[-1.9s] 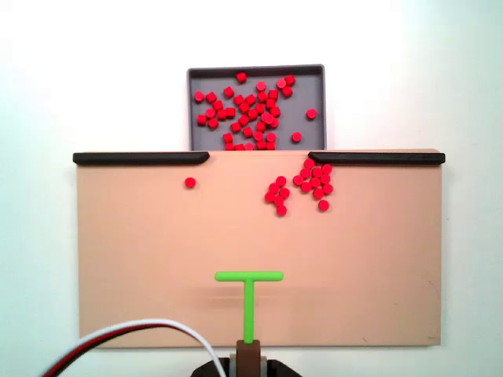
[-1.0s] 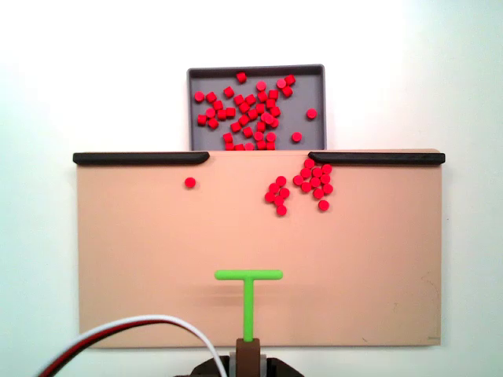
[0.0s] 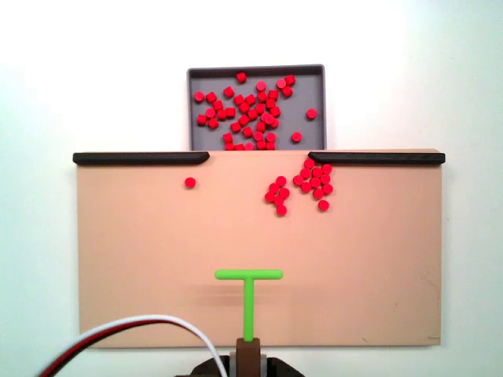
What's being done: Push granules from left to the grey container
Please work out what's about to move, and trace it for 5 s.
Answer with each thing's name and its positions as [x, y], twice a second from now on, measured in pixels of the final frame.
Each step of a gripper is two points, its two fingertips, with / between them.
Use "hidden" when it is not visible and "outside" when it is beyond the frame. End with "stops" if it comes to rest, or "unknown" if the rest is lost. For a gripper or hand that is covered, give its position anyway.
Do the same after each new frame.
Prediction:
green T-shaped pusher: [248, 305] [248, 306] [240, 307] [229, 315] [204, 299] [173, 265] [154, 242] [136, 218] [136, 210] [142, 206] [147, 201]
robot gripper: [232, 355]/[265, 356] [231, 357]/[264, 357] [222, 357]/[255, 358] [192, 355]/[218, 370] [151, 329]/[171, 352] [111, 283]/[128, 309] [95, 250]/[107, 277] [79, 216]/[86, 246] [82, 205]/[87, 234] [89, 199]/[93, 227] [96, 193]/[99, 221]

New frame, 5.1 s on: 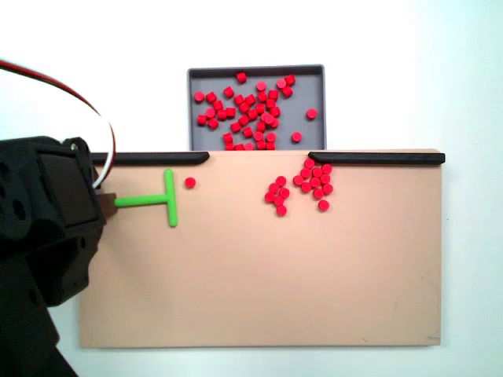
red cylindrical granule: [190, 183] [198, 182] [210, 181] [222, 179] [233, 175] [242, 171] [248, 168] [255, 162] [261, 154] [259, 144] [256, 135]
green T-shaped pusher: [149, 200] [164, 197] [180, 194] [193, 190] [207, 184] [218, 178] [224, 171] [229, 162] [236, 168] [248, 244] [259, 319]
robot gripper: [97, 192]/[101, 219] [114, 187]/[116, 214] [132, 183]/[135, 210] [149, 181]/[152, 207] [165, 178]/[169, 203] [178, 174]/[184, 199] [185, 170]/[194, 194] [194, 166]/[205, 188] [201, 160]/[215, 181] outside outside

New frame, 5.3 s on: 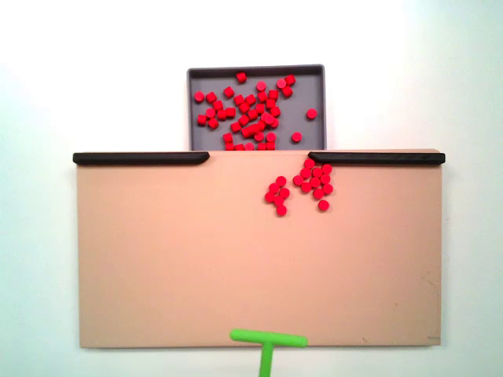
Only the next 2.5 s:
green T-shaped pusher: [266, 364] [248, 353] [242, 341] [245, 338] [250, 337] [254, 337]

